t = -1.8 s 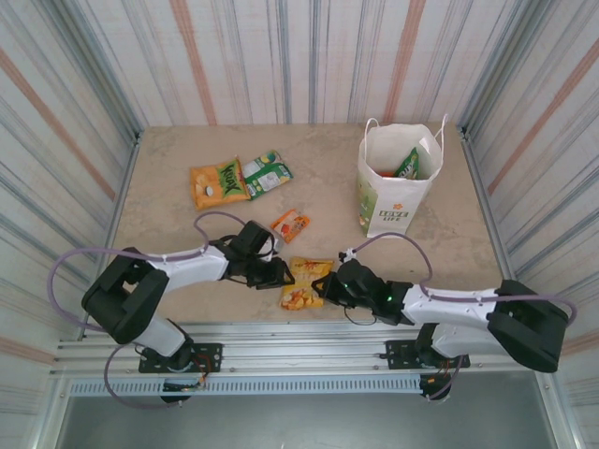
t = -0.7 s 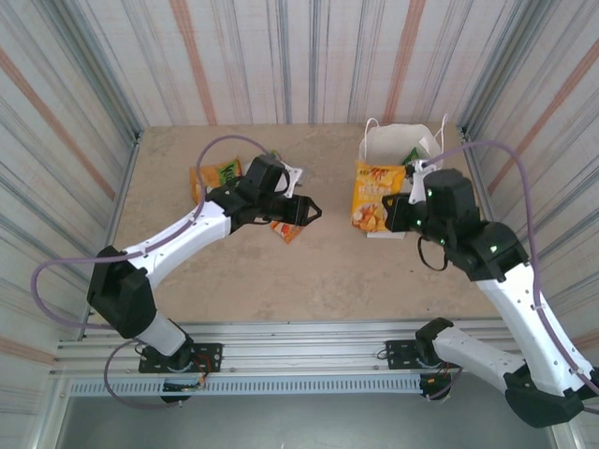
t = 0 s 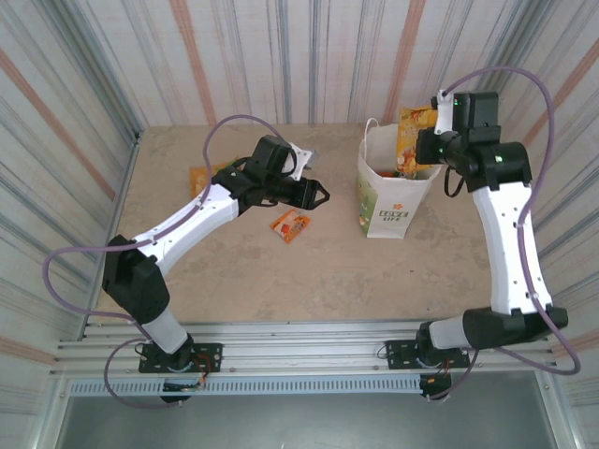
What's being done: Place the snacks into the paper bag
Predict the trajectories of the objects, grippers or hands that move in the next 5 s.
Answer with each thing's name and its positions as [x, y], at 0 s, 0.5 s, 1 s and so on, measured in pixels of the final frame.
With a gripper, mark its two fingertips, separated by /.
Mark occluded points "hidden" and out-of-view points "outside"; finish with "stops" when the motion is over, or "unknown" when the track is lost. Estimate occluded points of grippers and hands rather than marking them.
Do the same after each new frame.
yellow snack bag: [416, 142] [410, 154] [399, 157] [390, 160] [387, 163] [391, 175] [391, 178] hidden [391, 179] stops
robot's left gripper: [311, 193]/[327, 197] [309, 193]/[325, 197] [309, 199]/[325, 202] [310, 199]/[325, 202] [311, 199]/[326, 202] [309, 200]/[325, 203] [296, 208]/[312, 211] [278, 216]/[295, 216] [223, 205]/[242, 198] [189, 197]/[208, 187] [189, 185]/[207, 177]
robot's right gripper: [422, 141]/[424, 141] [412, 157]/[414, 157] [404, 152]/[406, 152] [396, 160]/[399, 160] [390, 165]/[392, 165] [401, 164]/[416, 163] [391, 169]/[408, 166] [352, 215]/[366, 211] [291, 232]/[304, 226] [260, 230]/[272, 223] [255, 232]/[267, 225]

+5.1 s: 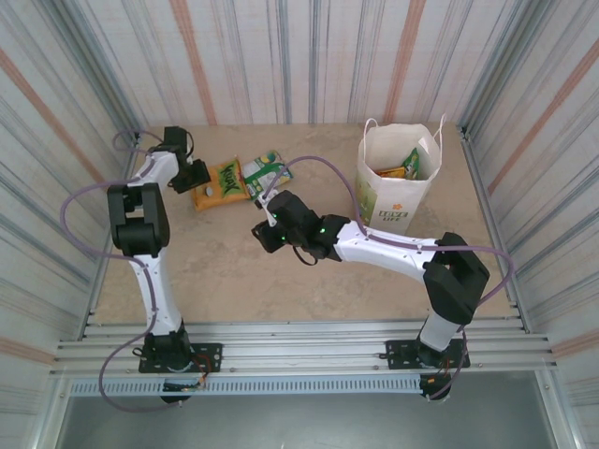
orange chip bag with green label: [218, 183] [220, 185] [238, 186] [257, 186] [274, 187] [285, 194] [296, 200] [327, 185] [414, 119] [418, 125] [411, 140]
robot's left gripper: [190, 187]/[207, 180] [200, 189]/[205, 187] [202, 185]/[202, 185] [227, 170]/[227, 170] [259, 181]/[260, 181] [277, 194]/[277, 194] [276, 193]/[276, 193] [268, 173]/[281, 184] [318, 159]/[330, 168] [354, 141]/[366, 148] [372, 146]/[372, 146]
robot's right gripper: [254, 232]/[266, 225] [258, 228]/[270, 222] [269, 225]/[280, 218] [290, 219]/[303, 212] [309, 210]/[329, 196] [300, 216]/[317, 200] [306, 216]/[308, 213] [341, 196]/[342, 196] [421, 136]/[421, 136] [423, 140]/[423, 140] [417, 155]/[417, 155]

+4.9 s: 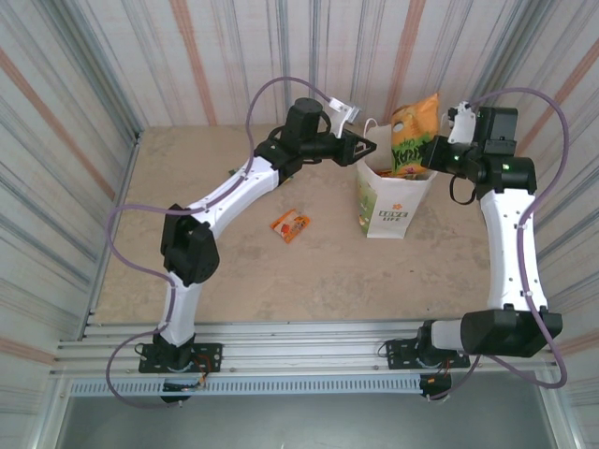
orange chip bag with green label: [415, 137] [396, 152] [392, 157] [393, 163] [393, 168] stops
robot's left gripper: [369, 144]/[374, 147] [374, 147]/[374, 147] [376, 148]/[376, 149] [376, 149]/[376, 149] [376, 150]/[376, 150] [375, 150]/[375, 151] [368, 148]/[375, 153] [329, 145]/[345, 154] [253, 191]/[269, 185] [233, 195]/[246, 187] [237, 192]/[249, 183]
robot's right gripper: [420, 150]/[420, 150] [401, 167]/[402, 167] [391, 170]/[391, 170] [404, 174]/[418, 177] [398, 150]/[411, 151] [392, 162]/[401, 163] [397, 159]/[408, 160] [390, 161]/[404, 160] [338, 240]/[348, 237] [308, 248]/[319, 244] [304, 248]/[314, 244]

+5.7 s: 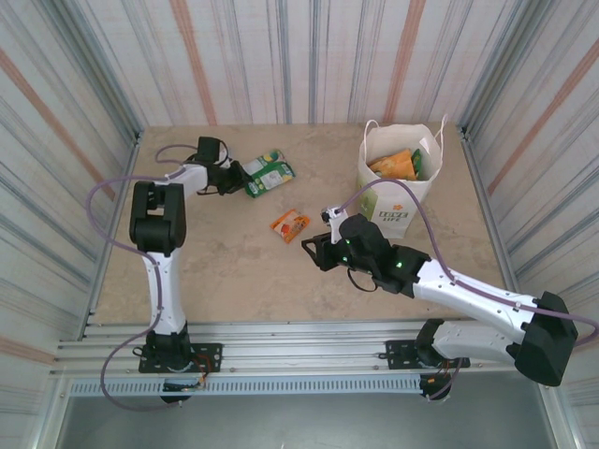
green and white snack bag: [267, 174] [271, 177] [278, 188] [290, 213] [305, 246] [312, 253] [317, 246] [350, 222] [373, 192] [396, 162] [412, 141]
robot's left gripper: [246, 184]/[252, 180] [253, 182]/[254, 181] [261, 177]/[261, 177] [289, 203]/[289, 203] [292, 238]/[292, 238] [297, 246]/[297, 246] [298, 231]/[298, 231] [301, 192]/[309, 220] [321, 146]/[337, 162] [354, 134]/[368, 140] [374, 138]/[374, 138]
robot's right gripper: [304, 244]/[314, 240] [308, 242]/[319, 237] [312, 237]/[324, 231] [316, 235]/[335, 220] [327, 239]/[345, 217] [317, 257]/[329, 235] [323, 256]/[326, 250] [353, 235]/[356, 232] [405, 162]/[410, 160] [415, 150]/[420, 150] [409, 155]/[414, 156]

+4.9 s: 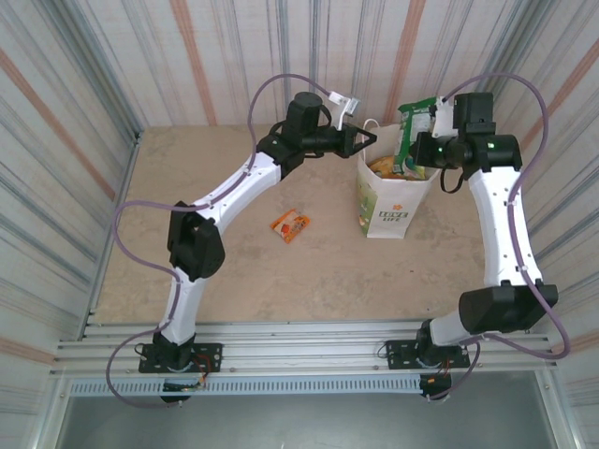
orange chip bag with green label: [391, 172] [394, 175] [398, 175] [404, 171] [405, 169] [404, 168] [390, 168] [366, 170] [346, 179] stops
green and white snack bag: [415, 138] [401, 152] [393, 159] [391, 165] [387, 166] [385, 166] [371, 166] [349, 168] [328, 180] stops
white paper bag: [397, 180] [397, 181] [398, 181] [399, 181] [399, 181] [398, 181] [383, 180] [360, 181] [342, 192] stops
robot's left gripper: [373, 138]/[374, 138] [378, 141]/[378, 141] [381, 142]/[381, 142] [380, 143]/[380, 143] [376, 145]/[376, 145] [375, 146]/[375, 146] [368, 147]/[368, 147] [349, 146]/[349, 147] [323, 150]/[340, 161] [289, 152]/[310, 164] [258, 210]/[278, 215]
robot's right gripper: [410, 151]/[415, 152] [396, 168]/[401, 168] [381, 174]/[385, 175] [404, 175]/[421, 177] [425, 152]/[449, 155] [430, 168]/[450, 173] [418, 161]/[418, 161] [394, 166]/[396, 167] [379, 160]/[397, 162] [379, 185]/[396, 186] [369, 233]/[383, 233]

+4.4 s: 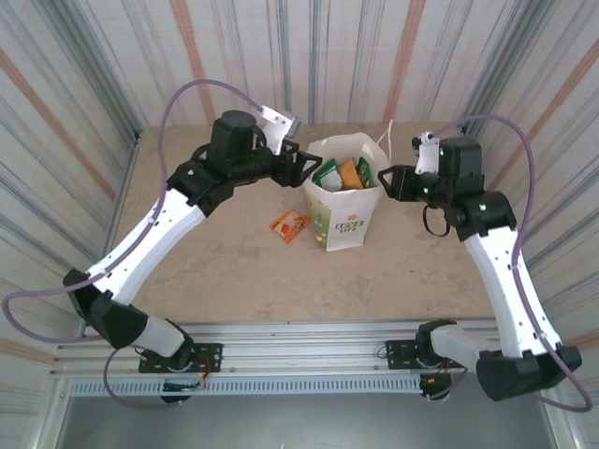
small orange snack packet: [290, 225] [290, 225] [290, 225] [290, 225] [290, 225] [289, 225] [280, 224] [299, 231] [316, 211] [333, 184] [349, 157]
robot's left gripper: [297, 148]/[319, 161] [259, 200]/[279, 206] [259, 225]/[277, 228] [268, 226]/[284, 228] [272, 222]/[285, 225] [278, 226]/[279, 226] [267, 228]/[268, 228] [284, 229]/[285, 230] [302, 238]/[303, 239] [293, 227]/[306, 237] [290, 172]/[308, 180]
robot's right gripper: [380, 176]/[398, 177] [370, 227]/[385, 226] [367, 243]/[381, 243] [367, 245]/[380, 245] [368, 245]/[378, 246] [371, 245]/[378, 245] [368, 243]/[374, 242] [335, 246]/[346, 241] [316, 233]/[323, 229] [331, 222]/[332, 221] [365, 157]/[366, 157]

